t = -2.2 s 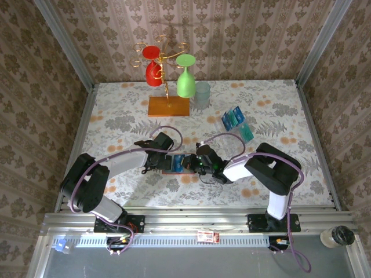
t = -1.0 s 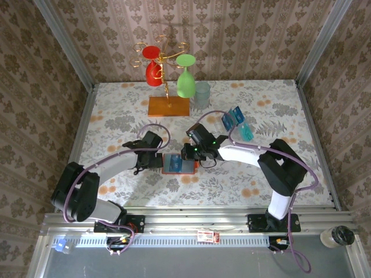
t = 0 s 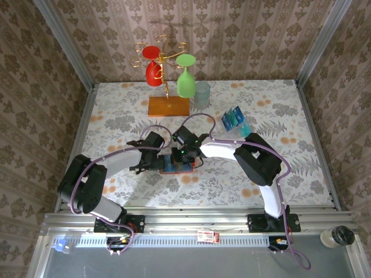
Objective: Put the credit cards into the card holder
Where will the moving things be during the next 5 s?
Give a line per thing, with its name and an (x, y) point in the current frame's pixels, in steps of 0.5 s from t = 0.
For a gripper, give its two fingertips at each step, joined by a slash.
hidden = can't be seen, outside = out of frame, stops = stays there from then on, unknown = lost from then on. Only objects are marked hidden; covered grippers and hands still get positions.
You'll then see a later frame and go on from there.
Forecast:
robot's right gripper: (173, 162)/(173, 162) (175, 160)/(175, 160) (177, 162)/(177, 162) (175, 165)/(175, 165) (173, 165)/(173, 165) (173, 165)/(173, 165) (173, 165)/(173, 165) (172, 167)/(172, 167) (170, 162)/(174, 162) (185, 156)/(193, 156) (192, 160)/(196, 160)

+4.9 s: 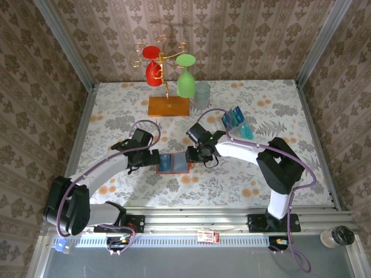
orange card holder: (173, 163) (180, 165) (192, 168) (191, 167) (191, 167) (191, 167) (191, 167) (191, 167) (192, 168) (195, 168) (198, 168)
blue credit card: (165, 163) (171, 165) (184, 167) (183, 167) (183, 167) (183, 167) (183, 167) (183, 167) (185, 167) (190, 167) (192, 167)
robot's left gripper: (134, 162)/(154, 158) (139, 163)/(159, 160) (153, 165)/(172, 161) (165, 163)/(184, 160) (172, 158)/(190, 156) (173, 157)/(191, 154) (173, 158)/(191, 154) (175, 160)/(193, 157) (177, 159)/(194, 156) (190, 156)/(205, 153) (192, 156)/(207, 153)
robot's right gripper: (189, 159)/(196, 159) (204, 165)/(204, 165) (216, 168)/(216, 168) (213, 167)/(216, 167) (212, 165)/(213, 165) (203, 170)/(203, 170) (204, 172)/(204, 172) (204, 171)/(204, 171) (203, 171)/(203, 171) (203, 171)/(203, 171) (211, 162)/(211, 162)

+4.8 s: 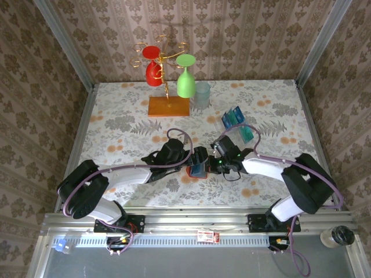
robot's left gripper: (191, 156)/(206, 152) (196, 158)/(211, 155) (200, 164)/(217, 163) (200, 167)/(219, 168) (199, 162)/(218, 161) (178, 146)/(196, 141) (162, 154)/(182, 152) (170, 154)/(189, 157) (176, 163)/(195, 167) (174, 164)/(193, 169) (174, 167)/(193, 170)
robot's right gripper: (206, 168)/(206, 168) (223, 161)/(224, 162) (224, 161)/(242, 166) (231, 158)/(246, 166) (228, 164)/(234, 168) (210, 167)/(211, 167) (195, 161)/(195, 161) (201, 171)/(201, 171) (203, 171)/(203, 171) (210, 163)/(212, 164) (209, 168)/(215, 170)

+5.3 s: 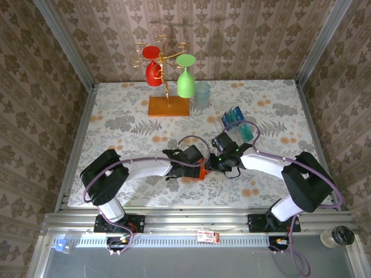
robot's right gripper: (207, 167)/(211, 167) (207, 164)/(212, 165) (205, 166)/(211, 167) (209, 166)/(209, 166) (212, 161)/(212, 161) (208, 164)/(208, 164) (208, 164)/(208, 164) stops

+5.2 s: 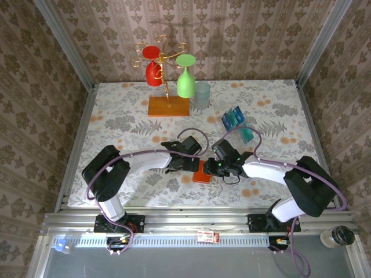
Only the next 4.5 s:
robot's left gripper: (173, 162)/(193, 165) (159, 144)/(180, 143) (125, 135)/(148, 132) (99, 141)/(122, 136) (91, 140)/(113, 134) (102, 135)/(123, 133) (106, 130)/(127, 129) (110, 134)/(130, 133) stops
robot's right gripper: (205, 170)/(208, 171) (203, 158)/(219, 161) (238, 131)/(258, 138) (273, 124)/(292, 136) (270, 126)/(290, 135) (261, 125)/(281, 131) (249, 124)/(268, 124) stops

